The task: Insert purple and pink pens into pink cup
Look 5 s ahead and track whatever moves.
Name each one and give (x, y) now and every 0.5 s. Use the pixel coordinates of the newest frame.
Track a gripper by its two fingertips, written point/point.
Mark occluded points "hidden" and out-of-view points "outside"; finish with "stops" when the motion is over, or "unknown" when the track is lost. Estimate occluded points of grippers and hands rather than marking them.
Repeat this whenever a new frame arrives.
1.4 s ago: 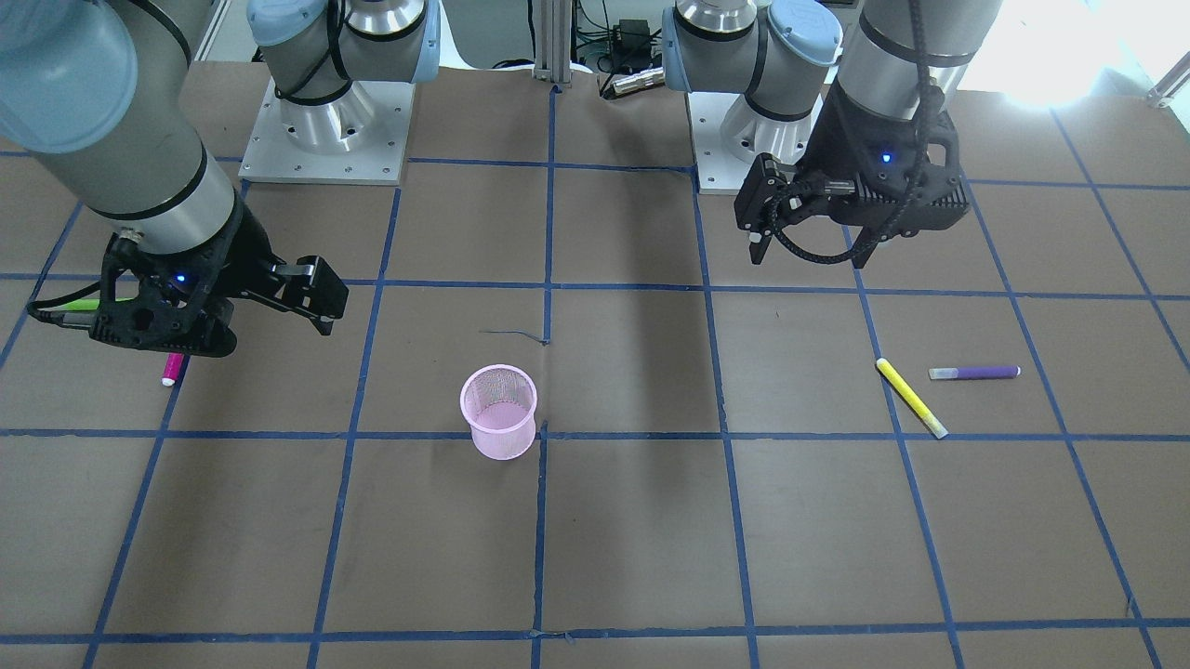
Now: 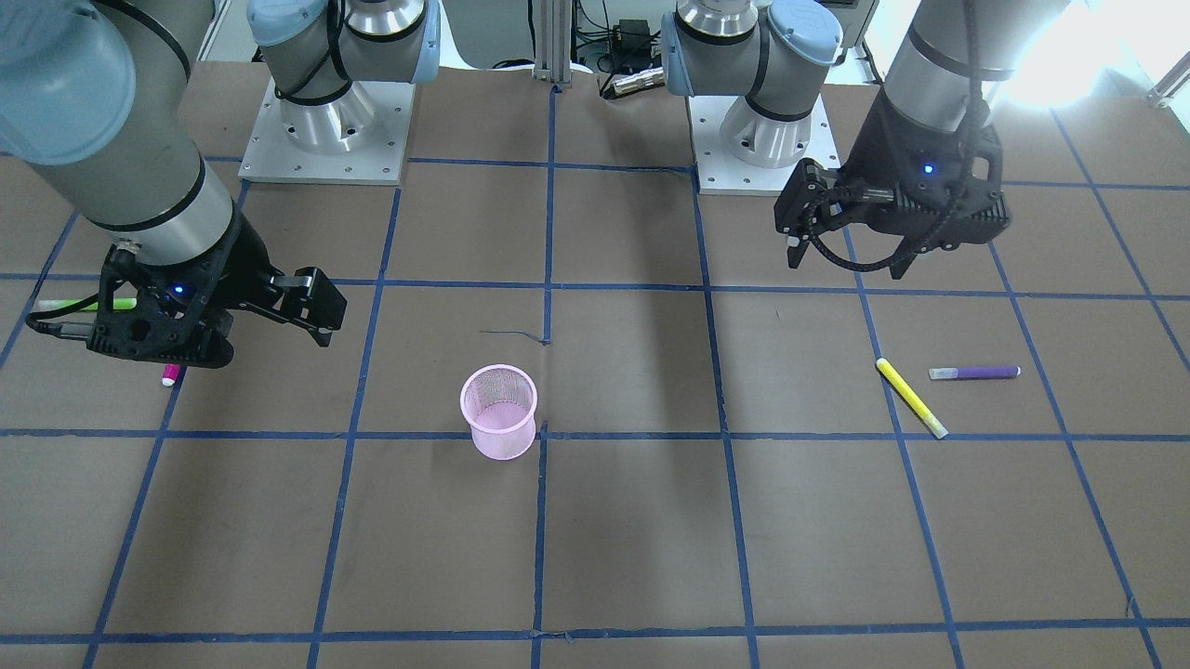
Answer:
pink pen: (178, 342) (178, 342) (178, 342) (178, 342) (178, 342) (178, 342) (177, 342) (174, 343) (213, 362) (285, 395) (368, 406)
purple pen: (974, 374) (974, 374) (974, 374) (974, 374) (974, 374) (974, 374) (974, 374) (974, 374) (985, 373) (1005, 372) (1000, 360)
robot's left gripper: (889, 273)/(796, 263) (963, 286)/(876, 258) (1047, 309)/(975, 265) (1047, 353)/(995, 298) (1037, 389)/(999, 334) (1029, 397)/(995, 344) (1016, 392)/(989, 338) (1005, 392)/(983, 343) (992, 380)/(986, 365) (1019, 372)/(1017, 367) (1059, 360)/(1056, 355)
robot's right gripper: (325, 338)/(233, 329) (323, 341)/(231, 332) (283, 363)/(198, 351) (249, 392)/(174, 382) (216, 379)/(146, 373) (202, 361)/(139, 359) (195, 366)/(152, 364) (175, 370)/(164, 369) (170, 388)/(157, 388) (276, 418)/(261, 420) (411, 404)/(395, 407)

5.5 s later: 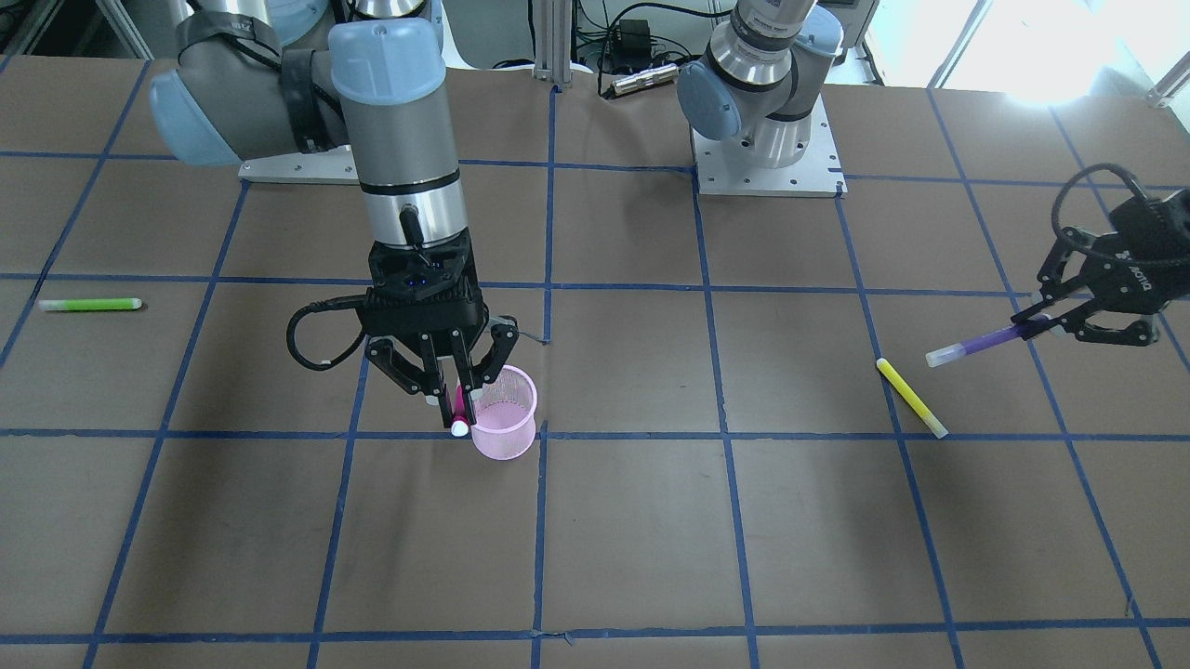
pink pen: (457, 405) (490, 437) (495, 431) (499, 422) (504, 416) stops
purple pen: (982, 342) (901, 315) (858, 302) (826, 297) (797, 296) (766, 296) (681, 314) (596, 332) (545, 348) (523, 361) (518, 373)
robot's left gripper: (1020, 333)/(1016, 327) (935, 302)/(931, 297) (873, 285)/(869, 280) (876, 277)/(872, 272) (872, 273)/(867, 268) (797, 277)/(792, 272) (692, 294)/(688, 289) (605, 320)/(603, 316) (553, 328)/(552, 324) (532, 347)/(532, 343) (522, 364)/(523, 359)
robot's right gripper: (468, 419)/(451, 421) (503, 465)/(487, 467) (510, 450)/(495, 451) (506, 447)/(484, 449) (457, 436)/(376, 436) (354, 378)/(264, 370) (330, 288)/(236, 280) (316, 280)/(223, 275) (314, 283)/(222, 277) (306, 286)/(213, 280) (283, 291)/(191, 283)

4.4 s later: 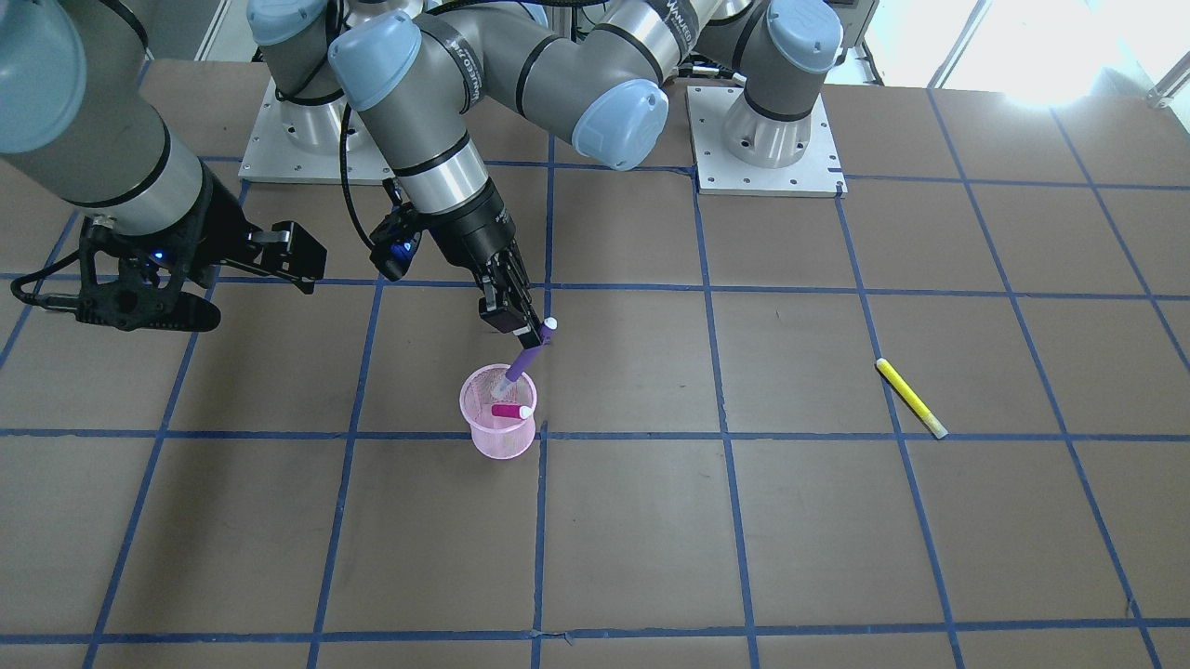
purple pen: (524, 359) (519, 370) (513, 382) (508, 394) stops
robot's left gripper: (536, 342)/(536, 339) (521, 360)/(522, 356) (522, 369)/(528, 339) (608, 347)/(596, 304) (860, 317)/(780, 284) (956, 280)/(854, 256) (873, 252)/(784, 245) (836, 251)/(748, 246) (841, 257)/(750, 252) stops
robot's right gripper: (309, 285)/(217, 279) (284, 291)/(192, 283) (280, 294)/(188, 287) (272, 300)/(179, 293) (285, 291)/(192, 285) (316, 274)/(221, 271) (320, 269)/(224, 267) (313, 284)/(217, 282) (310, 297)/(212, 295) (310, 303)/(212, 300) (314, 307)/(219, 305)

